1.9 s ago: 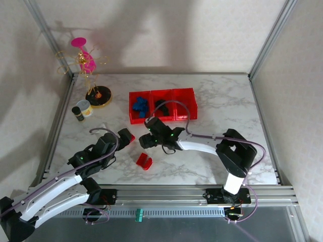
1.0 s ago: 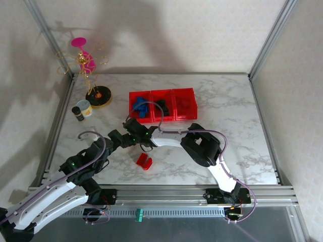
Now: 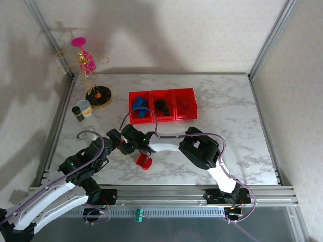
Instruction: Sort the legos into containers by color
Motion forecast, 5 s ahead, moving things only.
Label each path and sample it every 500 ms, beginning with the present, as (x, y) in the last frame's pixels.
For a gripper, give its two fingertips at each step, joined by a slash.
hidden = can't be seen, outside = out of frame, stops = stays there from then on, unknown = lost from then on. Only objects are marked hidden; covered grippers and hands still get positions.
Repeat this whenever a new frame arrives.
small red lego brick: (122, 143) (124, 136) (125, 130) (126, 130) hidden hidden hidden hidden hidden hidden hidden
robot's left gripper: (99, 142)/(114, 131) (99, 142)/(114, 131) (100, 139)/(115, 128) (101, 136)/(116, 125) (96, 135)/(111, 123) (95, 135)/(110, 123) (96, 135)/(111, 124) (103, 133)/(118, 122) (122, 128)/(138, 120) (124, 126)/(140, 120) (116, 129)/(131, 121)
robot's right gripper: (122, 148)/(128, 143) (124, 148)/(128, 145) (132, 140)/(135, 137) (127, 134)/(136, 131) (119, 130)/(132, 127) (128, 130)/(136, 129) (131, 131)/(136, 130) (148, 119)/(153, 119) (183, 99)/(187, 100) (179, 96)/(188, 97) (162, 115)/(175, 113)

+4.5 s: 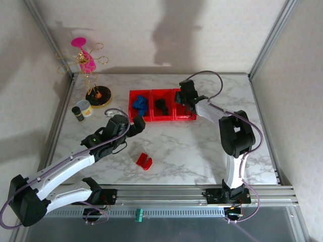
rounded red lego brick: (147, 164) (147, 164) (147, 164) hidden hidden hidden hidden hidden hidden hidden (183, 106)
robot's left gripper: (124, 126)/(140, 120) (116, 129)/(132, 121) (104, 139)/(119, 129) (104, 141)/(119, 131) (104, 141)/(119, 131) (104, 141)/(120, 131) (111, 139)/(126, 130) (123, 131)/(139, 124) (130, 126)/(146, 120) (129, 125)/(145, 119) (124, 124)/(140, 117)
robot's right gripper: (179, 96)/(188, 97) (163, 114)/(175, 113) (141, 154)/(154, 147) (141, 165)/(155, 159) (153, 165)/(165, 161) (156, 165)/(161, 163) (159, 152)/(163, 151) (181, 115)/(185, 115) (183, 99)/(187, 99) (178, 96)/(187, 96) (166, 108)/(177, 107)

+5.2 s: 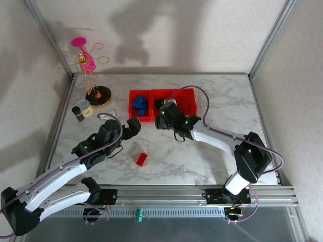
rectangular red lego brick: (142, 159) (142, 159) (142, 159) hidden hidden hidden hidden hidden (184, 105) stops
robot's left gripper: (120, 127)/(136, 120) (112, 137)/(128, 128) (109, 138)/(124, 129) (109, 139)/(124, 130) (109, 139)/(125, 130) (116, 136)/(131, 128) (130, 131)/(146, 124) (137, 125)/(153, 119) (134, 123)/(150, 116) (97, 116)/(114, 106) (78, 127)/(94, 116)
robot's right gripper: (159, 120)/(172, 118) (147, 143)/(162, 141) (137, 157)/(153, 152) (149, 162)/(160, 158) (150, 160)/(155, 158) (156, 147)/(161, 146) (177, 115)/(182, 115) (181, 100)/(186, 100) (180, 94)/(190, 95) (210, 100)/(227, 105) (222, 108)/(239, 114)

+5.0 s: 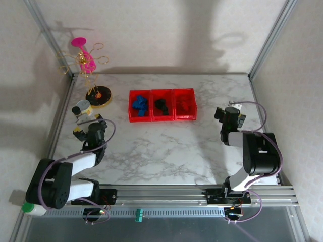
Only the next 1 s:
robot's left gripper: (78, 127)/(94, 116) (89, 120)/(107, 115) (90, 119)/(107, 114)
robot's right gripper: (222, 109)/(239, 114) (215, 117)/(232, 119) (215, 115)/(232, 117)

